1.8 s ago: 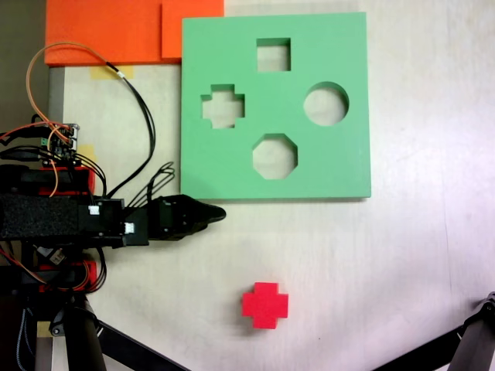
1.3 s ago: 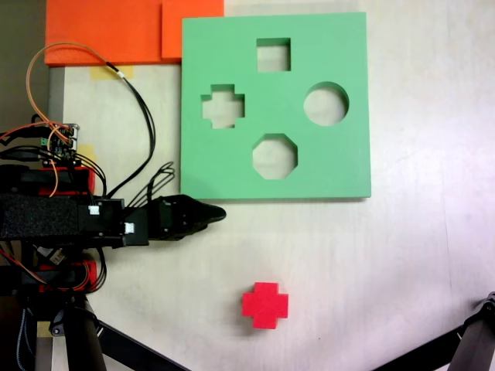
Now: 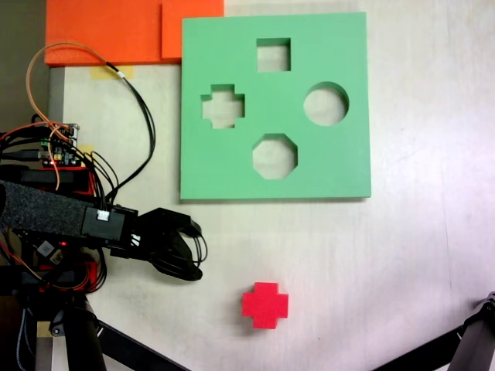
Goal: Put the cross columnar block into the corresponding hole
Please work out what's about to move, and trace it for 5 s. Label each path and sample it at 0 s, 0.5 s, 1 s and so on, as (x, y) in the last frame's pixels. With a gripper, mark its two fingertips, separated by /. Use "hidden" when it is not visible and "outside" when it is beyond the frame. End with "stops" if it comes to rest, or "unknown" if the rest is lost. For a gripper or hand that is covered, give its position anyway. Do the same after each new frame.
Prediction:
red cross-shaped block: (265, 305) (265, 305) (265, 305) (265, 305) (266, 307) (262, 304) (249, 268) (224, 187) (203, 117) (209, 109) (219, 100)
black robot gripper: (200, 276)/(200, 231) (212, 309)/(222, 239) (227, 334)/(243, 251) (245, 347)/(259, 269) (259, 343)/(269, 283) (258, 327)/(264, 281) (243, 290)/(248, 242) (217, 211)/(222, 161) (194, 141)/(198, 91) (200, 132)/(205, 83) (211, 122)/(216, 74)

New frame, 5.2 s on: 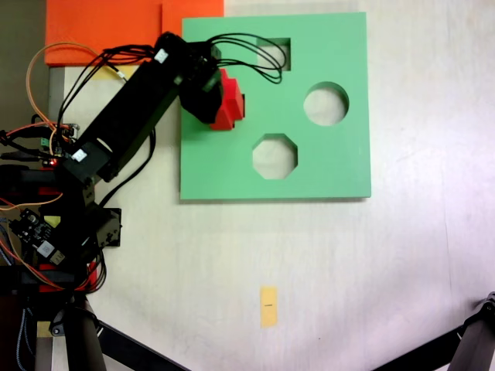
black robot gripper: (211, 122)/(216, 74) (213, 117)/(218, 70) (217, 118)/(220, 71) (217, 128)/(223, 75) (234, 124)/(218, 75) (266, 207)/(261, 206) (250, 214)/(246, 213) (235, 221)/(231, 221) (225, 225)/(222, 226) stops

